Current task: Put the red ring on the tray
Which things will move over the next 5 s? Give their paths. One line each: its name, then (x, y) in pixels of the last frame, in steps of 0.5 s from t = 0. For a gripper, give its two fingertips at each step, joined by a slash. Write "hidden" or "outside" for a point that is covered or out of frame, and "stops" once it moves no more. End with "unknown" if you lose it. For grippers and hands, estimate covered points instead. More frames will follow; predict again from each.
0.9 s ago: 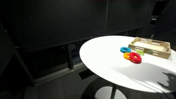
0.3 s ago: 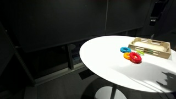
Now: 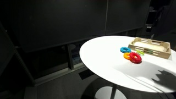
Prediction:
red ring: (135, 58) (135, 58) (135, 58) (135, 58) (135, 58) (135, 58) (136, 58) (137, 57) (139, 52) (144, 44) (157, 40)
black robot gripper: (148, 32)/(156, 27) (142, 45)/(150, 40) (139, 52)/(148, 47) (136, 55)/(146, 50) (134, 57)/(143, 52) (132, 60)/(141, 54) (133, 61)/(139, 57) (134, 60)/(137, 58) (135, 54)/(137, 52) (139, 46)/(142, 45) (150, 42)/(153, 40)

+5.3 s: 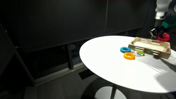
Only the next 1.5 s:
red ring: (163, 37) (152, 50) stops
black robot gripper: (156, 39)/(159, 38) (153, 40)/(165, 37) (154, 37)/(166, 34) (159, 30)/(170, 28)

